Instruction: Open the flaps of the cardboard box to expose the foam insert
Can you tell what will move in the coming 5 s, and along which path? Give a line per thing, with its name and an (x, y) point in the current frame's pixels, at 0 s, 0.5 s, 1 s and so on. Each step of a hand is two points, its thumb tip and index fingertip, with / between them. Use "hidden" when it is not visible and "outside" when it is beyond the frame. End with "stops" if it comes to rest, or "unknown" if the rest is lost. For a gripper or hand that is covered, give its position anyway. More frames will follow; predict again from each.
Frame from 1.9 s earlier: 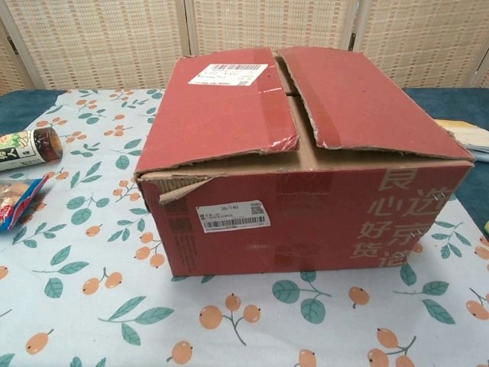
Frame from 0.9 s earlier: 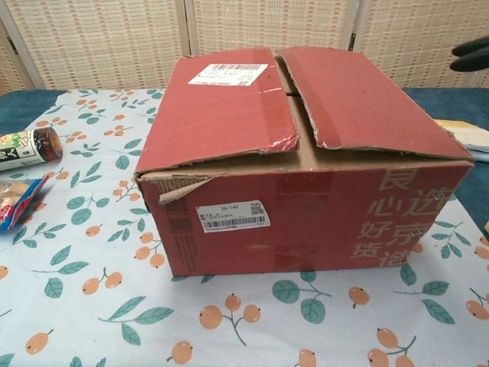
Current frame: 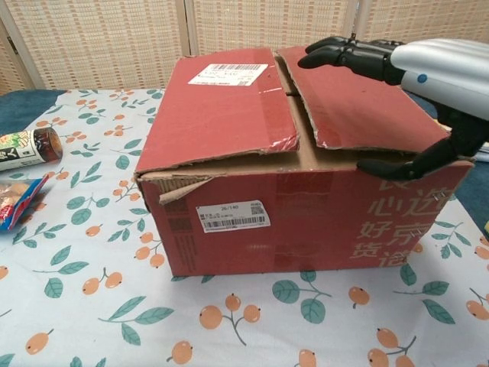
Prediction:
red cardboard box: (295, 161) (295, 159) (302, 153) (300, 161) stops
left robot hand: outside outside outside outside (0, 134)/(17, 63) (59, 96)/(104, 38) (159, 97)/(206, 36) (223, 139)/(279, 53) (227, 162)/(292, 65) (234, 176)/(300, 76) (237, 170)/(304, 66)
right robot hand: (358, 164)/(299, 64) (337, 126)/(288, 18) outside outside outside outside outside outside outside outside outside

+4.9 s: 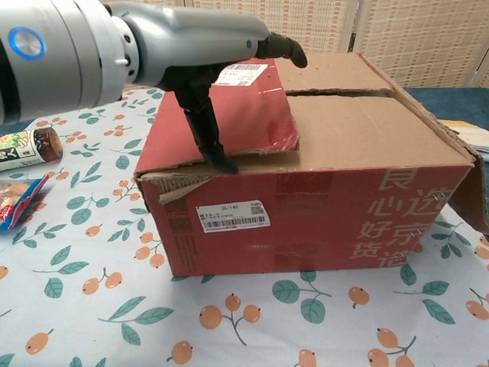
red cardboard box: (299, 163) (299, 163) (299, 162) (298, 159) (284, 154) (278, 154) (289, 161) (287, 161) (287, 161) (287, 156) (287, 145)
left robot hand: (236, 170)/(304, 66) (238, 172)/(304, 65) (258, 144)/(314, 61) (261, 99)/(319, 0) (146, 45)/(195, 0) (53, 2)/(96, 0) outside outside outside outside outside
right robot hand: outside outside outside outside outside outside outside (393, 89)/(374, 17) (369, 90)/(350, 23) (335, 64)/(318, 20) outside

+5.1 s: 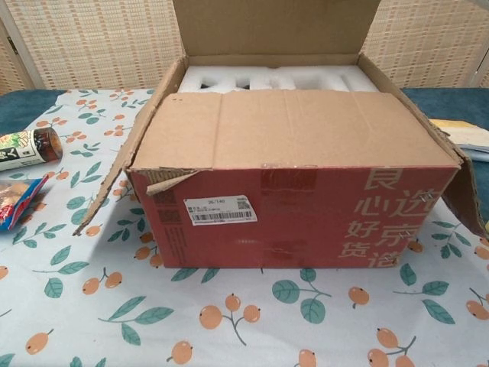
red cardboard box: (287, 145) (287, 147) (287, 161) (287, 161) (288, 163) (286, 165) (286, 165) (287, 157) (287, 146) (287, 175) (287, 190)
right robot hand: outside outside (335, 0)/(325, 0) (326, 28)/(309, 0) (328, 73)/(296, 43) (329, 69)/(298, 34) (331, 81)/(296, 48) (348, 33)/(300, 2) outside outside outside

